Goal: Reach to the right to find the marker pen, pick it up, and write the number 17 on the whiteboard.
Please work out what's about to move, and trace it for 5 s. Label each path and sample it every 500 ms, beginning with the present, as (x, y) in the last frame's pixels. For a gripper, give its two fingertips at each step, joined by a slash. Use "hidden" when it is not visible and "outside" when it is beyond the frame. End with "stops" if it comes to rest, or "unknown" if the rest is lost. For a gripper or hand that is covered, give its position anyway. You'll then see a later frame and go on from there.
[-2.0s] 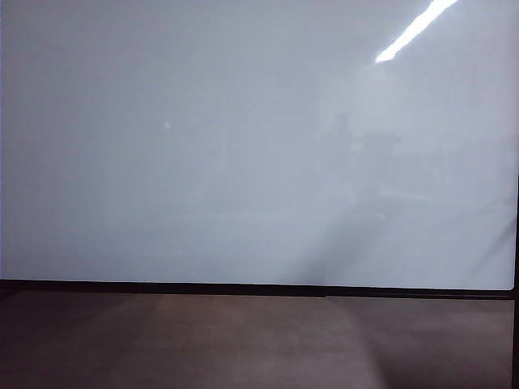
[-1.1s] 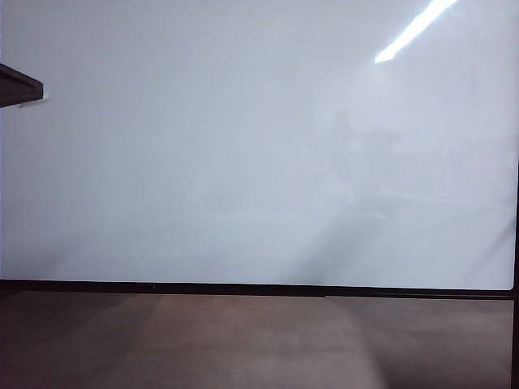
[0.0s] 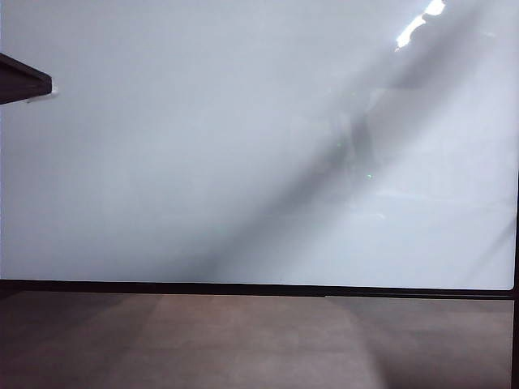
left gripper: (51, 80)/(51, 91) (51, 80)/(51, 91) (51, 80)/(51, 91) (51, 80)/(51, 91) (51, 80)/(51, 91) (51, 80)/(51, 91) (51, 80)/(51, 91) (48, 71)/(48, 81) (39, 42)/(41, 53) outside outside

